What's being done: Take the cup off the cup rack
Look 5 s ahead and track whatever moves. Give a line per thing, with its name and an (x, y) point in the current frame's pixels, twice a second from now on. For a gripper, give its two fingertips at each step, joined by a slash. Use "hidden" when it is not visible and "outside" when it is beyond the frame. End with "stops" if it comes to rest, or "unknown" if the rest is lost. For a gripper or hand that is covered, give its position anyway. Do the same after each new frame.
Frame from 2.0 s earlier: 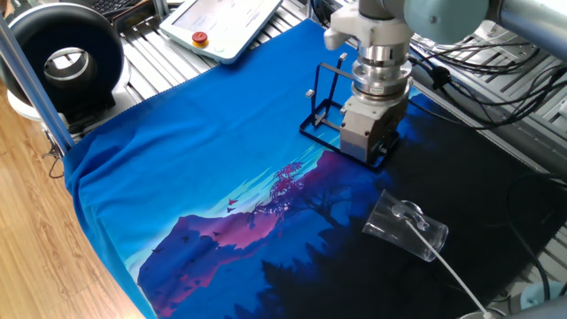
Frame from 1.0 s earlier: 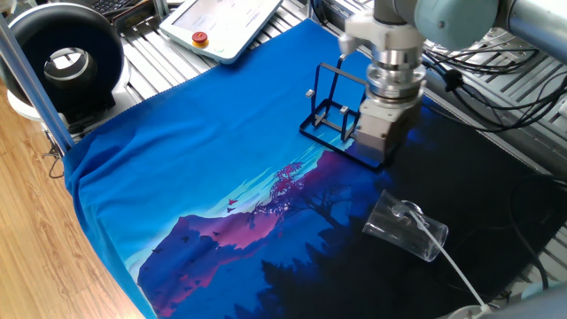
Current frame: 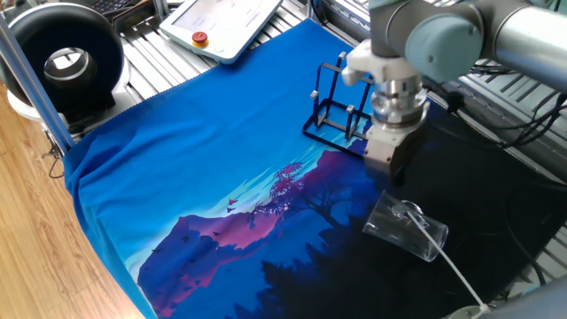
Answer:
clear plastic cup with handle: (405, 226) (404, 235) (405, 242) (405, 250) stops
gripper: (399, 185)/(401, 183) (388, 207)/(390, 204) (366, 232)/(368, 230) (349, 257)/(352, 255) (353, 213)/(355, 211) (360, 181)/(362, 179) (343, 171)/(345, 169) (343, 173)/(345, 171) (383, 206)/(385, 203) (382, 207)/(384, 205) (385, 189)/(386, 186)

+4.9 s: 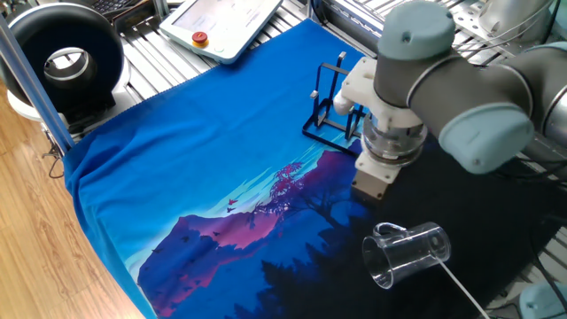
gripper: (380, 191)/(382, 189) (413, 193)/(415, 190) (407, 222)/(410, 219) (437, 196)/(439, 192) (445, 168)/(446, 164) (431, 174)/(433, 170) (402, 200)/(403, 196) (374, 226)/(379, 213) (367, 240)/(376, 216) (376, 242)/(385, 218) (378, 247)/(387, 223)

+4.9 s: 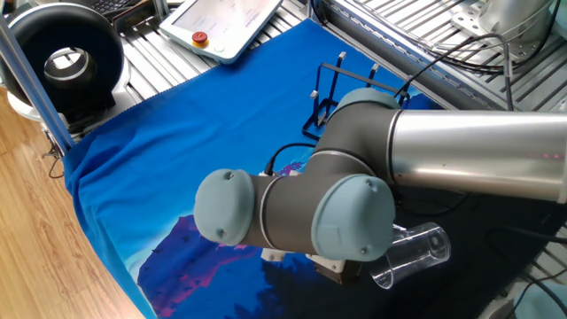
clear plastic cup with handle: (406, 253) (408, 254) (415, 253) (421, 248) (418, 237) (429, 233) (439, 230) (450, 227) (441, 225) (436, 223) (436, 223)
gripper: (376, 246)/(385, 222) (386, 248)/(394, 224) (401, 242)/(405, 229) (411, 234)/(415, 222) (413, 219)/(416, 207) (418, 205)/(424, 181) (439, 190)/(443, 166) (461, 207)/(464, 183) (463, 232)/(466, 208) (450, 230)/(454, 206) (422, 215)/(428, 193)

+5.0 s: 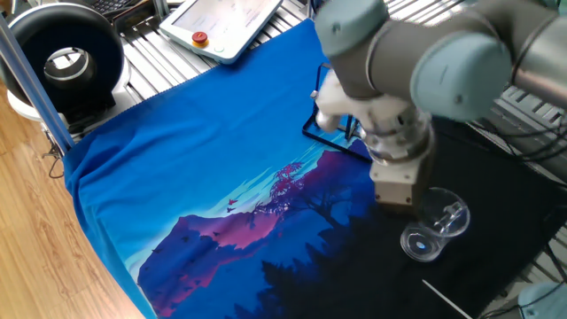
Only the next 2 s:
gripper: (421, 214)/(426, 192) (418, 202)/(422, 188) (341, 208)/(347, 198) (283, 207)/(285, 204) (275, 192)/(278, 189)

